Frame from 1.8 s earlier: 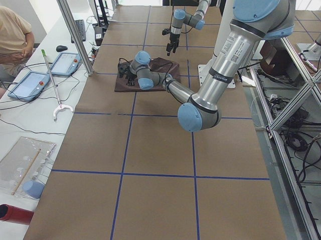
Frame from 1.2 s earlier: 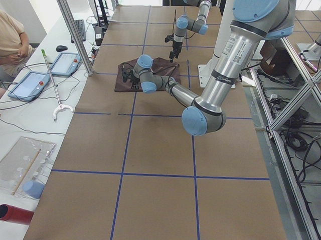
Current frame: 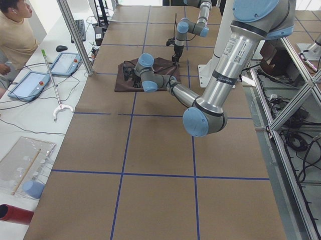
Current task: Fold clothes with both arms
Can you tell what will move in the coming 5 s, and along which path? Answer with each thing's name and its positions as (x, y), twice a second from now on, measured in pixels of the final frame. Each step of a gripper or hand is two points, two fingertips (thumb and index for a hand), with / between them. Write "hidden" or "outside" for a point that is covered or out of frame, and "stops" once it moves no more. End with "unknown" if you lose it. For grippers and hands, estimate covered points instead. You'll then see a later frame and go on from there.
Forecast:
dark brown shirt: (147, 76) (147, 76) (148, 75) (148, 75) (153, 74) (158, 73) stops
human hand on the left: (9, 68)/(9, 72) (13, 68)/(14, 72) (13, 64)/(14, 68) (13, 59)/(15, 62) (14, 57)/(16, 60) (16, 55)/(17, 58) (20, 54)/(22, 57) (22, 54)/(23, 57) stops
human hand on the right: outside outside outside (27, 41)/(30, 44) (21, 47)/(23, 50) (16, 52)/(17, 56) (20, 52)/(22, 55) (22, 52)/(24, 55) stops
robot's left gripper: (134, 86)/(133, 80) (135, 86)/(134, 80) (135, 86)/(134, 80) (140, 84)/(139, 78) (159, 79)/(157, 73) (182, 86)/(179, 80) (189, 89)/(186, 84) (191, 90)/(189, 85) (191, 90)/(189, 86) (191, 89)/(189, 87) (188, 84)/(188, 84)
robot's right gripper: (174, 65)/(177, 62) (175, 65)/(178, 63) (176, 64)/(176, 64) (178, 62)/(178, 61) (185, 59)/(186, 59) stops

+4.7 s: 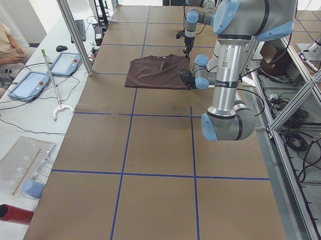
robot's left gripper: (190, 88)/(190, 88) (188, 81)/(188, 81) (188, 63)/(188, 63) (168, 63)/(168, 63) (147, 74)/(147, 73) (128, 81)/(126, 76) (124, 87)/(124, 81) (108, 118)/(112, 112) (105, 145)/(110, 137) (108, 152)/(113, 143) (104, 155)/(113, 140)
robot's right gripper: (187, 58)/(187, 58) (188, 57)/(188, 57) (186, 47)/(186, 47) (169, 46)/(169, 46) (150, 53)/(151, 53) (128, 53)/(132, 51) (128, 40)/(134, 36) (135, 17)/(137, 12) (142, 9)/(142, 5) (144, 9)/(144, 5) (146, 9)/(146, 5)

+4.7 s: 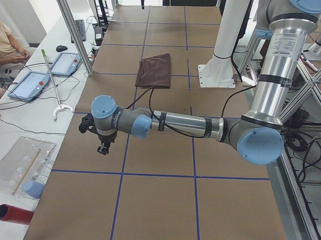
human hand on the left: (24, 56)/(26, 59) (24, 55)/(27, 58) (25, 55)/(27, 57) (25, 54)/(28, 56) (25, 52)/(28, 55) (25, 51)/(28, 53) (25, 49)/(29, 51) (25, 49)/(29, 51) (25, 50)/(29, 52) stops
human hand on the right: (25, 53)/(27, 57) (25, 53)/(27, 56) (25, 52)/(28, 56) (26, 52)/(28, 55) (26, 50)/(29, 54) (27, 49)/(30, 52) (26, 47)/(30, 50) (26, 47)/(30, 50) stops
robot's left gripper: (107, 152)/(112, 142) (106, 156)/(115, 141) (115, 159)/(123, 142) (119, 153)/(125, 137) (121, 152)/(126, 136) (124, 158)/(129, 142) (125, 159)/(130, 142) (134, 161)/(139, 144) (141, 158)/(145, 141) stops
robot's right gripper: (144, 9)/(144, 5) (147, 9)/(147, 5) (151, 5)/(152, 1) (153, 6)/(154, 2) (153, 8)/(154, 4) stops

